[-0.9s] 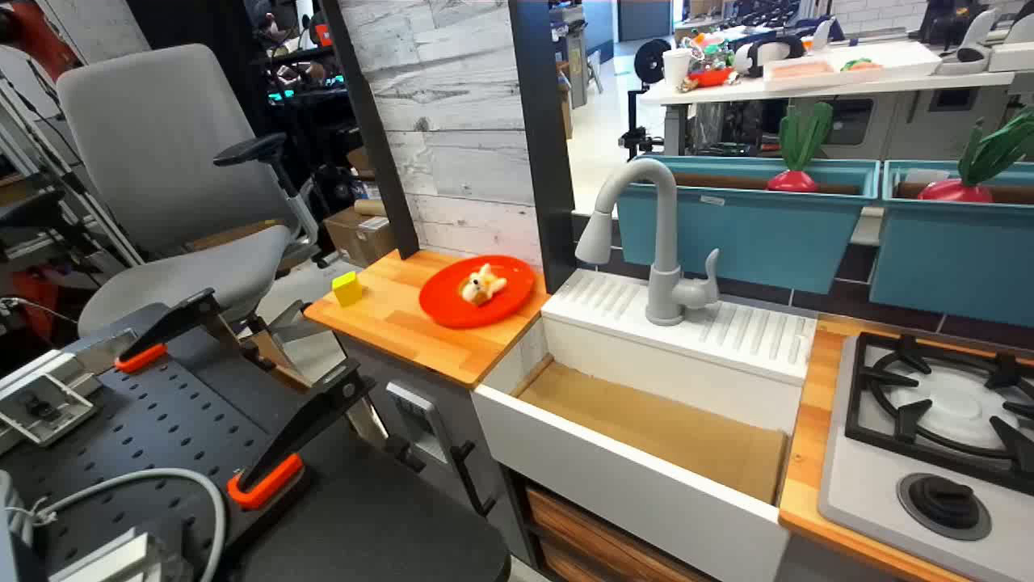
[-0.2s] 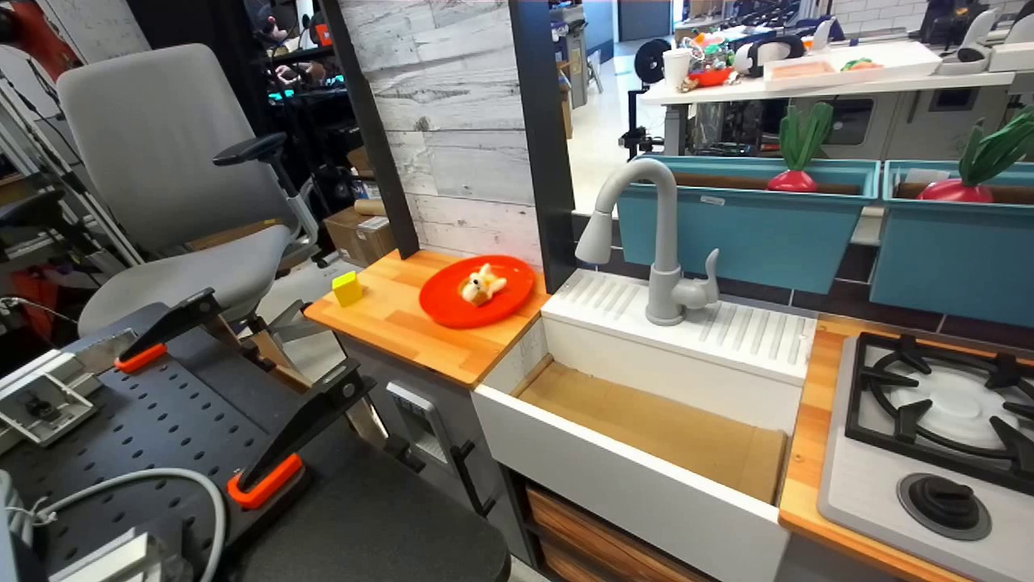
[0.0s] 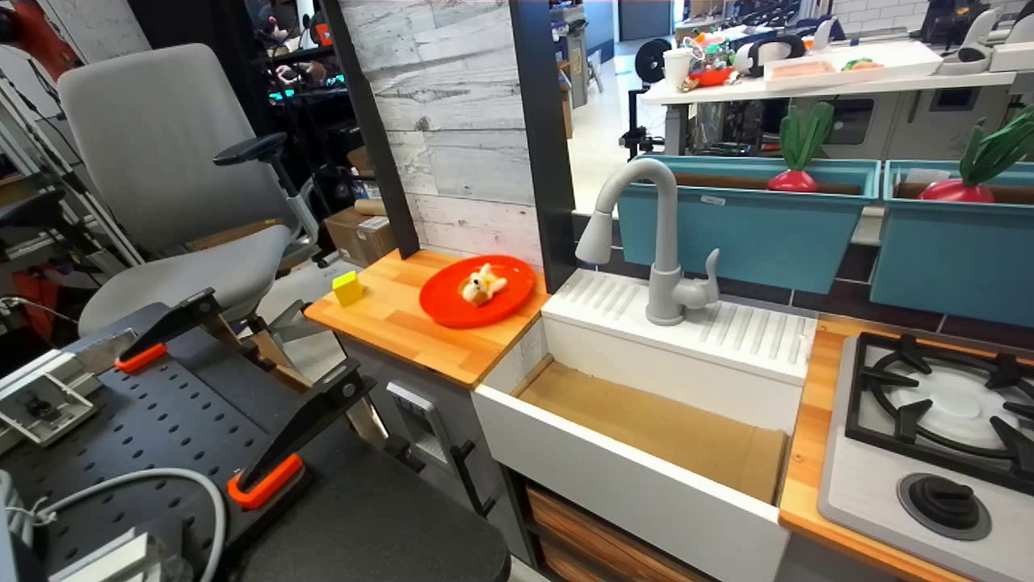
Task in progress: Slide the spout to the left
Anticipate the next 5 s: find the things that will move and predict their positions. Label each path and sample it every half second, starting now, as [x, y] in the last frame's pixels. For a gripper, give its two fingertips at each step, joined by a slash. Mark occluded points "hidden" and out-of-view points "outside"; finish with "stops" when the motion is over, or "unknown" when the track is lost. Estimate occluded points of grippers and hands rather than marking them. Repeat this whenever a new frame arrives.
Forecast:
gripper: outside outside [503, 75]/[457, 65] [540, 107]/[494, 93] [560, 126]/[517, 109] [609, 184]/[570, 160] [631, 221]/[601, 200] [624, 224]/[615, 217] [625, 222]/[615, 216] [608, 212]/[603, 202] [609, 202]/[605, 191]

